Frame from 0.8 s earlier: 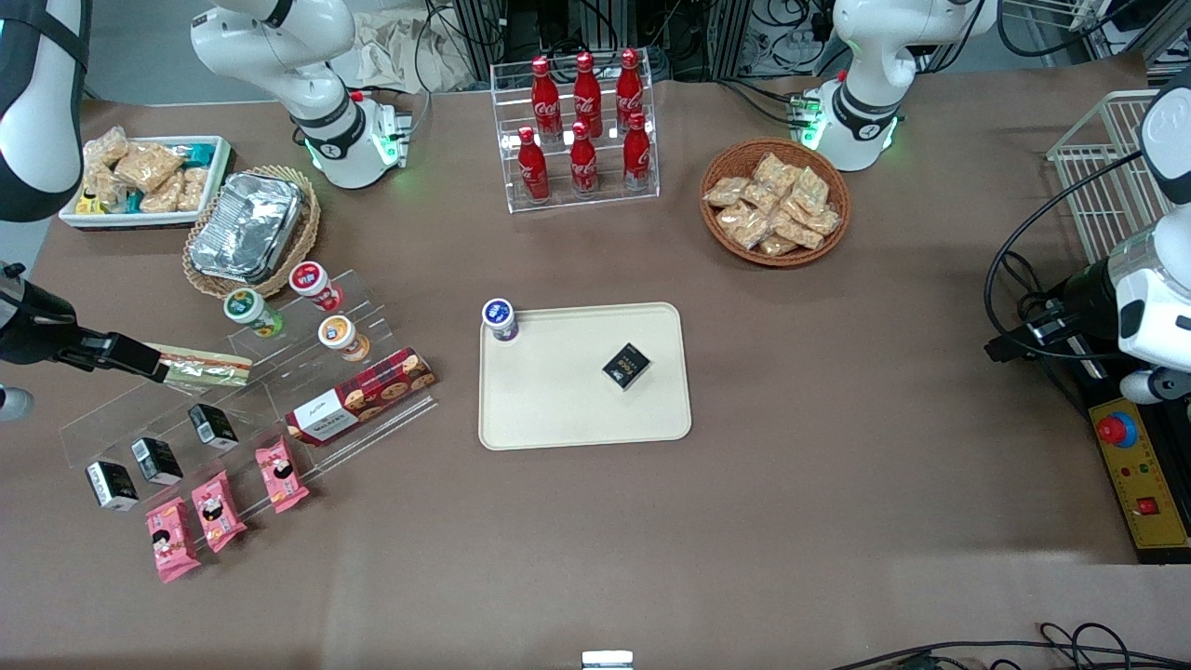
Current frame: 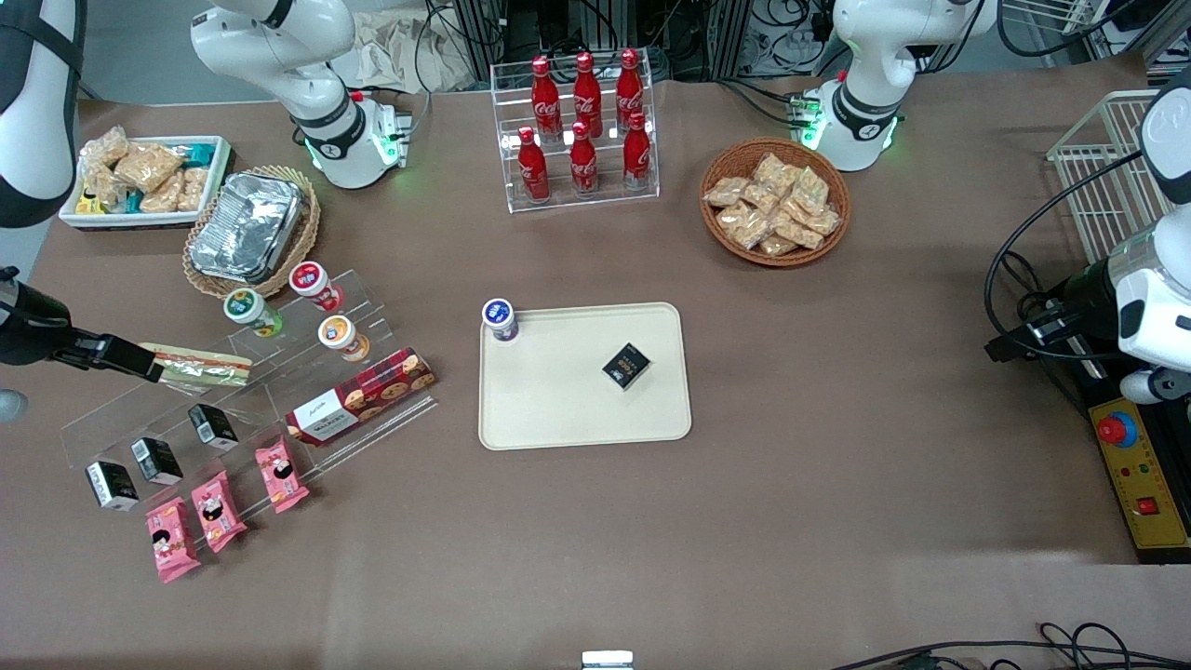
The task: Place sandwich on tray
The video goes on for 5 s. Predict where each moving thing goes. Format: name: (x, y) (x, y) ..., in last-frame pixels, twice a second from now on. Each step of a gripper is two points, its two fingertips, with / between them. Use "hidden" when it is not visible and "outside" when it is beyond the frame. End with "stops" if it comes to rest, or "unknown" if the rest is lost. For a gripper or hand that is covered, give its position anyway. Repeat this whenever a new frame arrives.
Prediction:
gripper: (94, 363)/(157, 374) (96, 360)/(158, 372) (94, 355)/(155, 368) (77, 349)/(137, 366) (90, 329)/(131, 371) (127, 325)/(150, 373) (142, 326)/(153, 375) (159, 335)/(165, 383) (164, 344)/(169, 392) (159, 349)/(159, 390) (156, 369)/(156, 382)

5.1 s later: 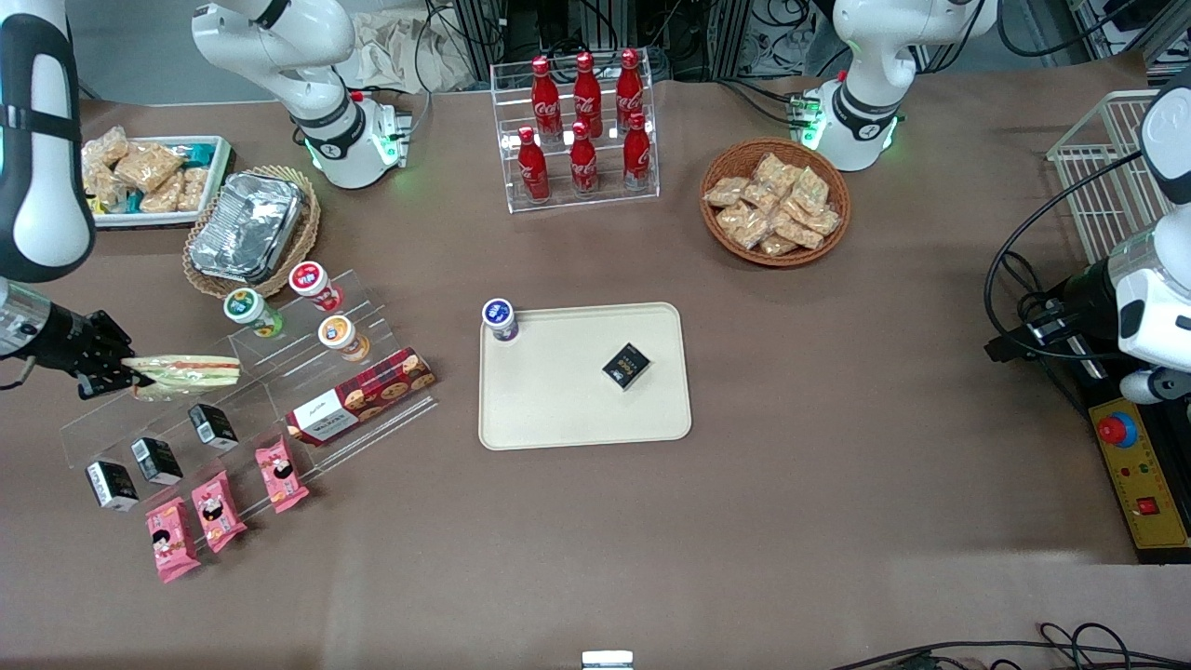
wrapped sandwich: (181, 374) (159, 370) (232, 366) (301, 355) (452, 352) (526, 359) (544, 379) (547, 408) stops
gripper: (149, 372)/(149, 383) (117, 369)/(119, 380) (194, 371)/(199, 380) (265, 360)/(270, 369) (428, 356)/(435, 363) (526, 352)/(533, 359) (554, 372)/(559, 379) (529, 404)/(535, 415) (503, 389)/(535, 422) (337, 403)/(389, 420) (176, 385)/(236, 392)

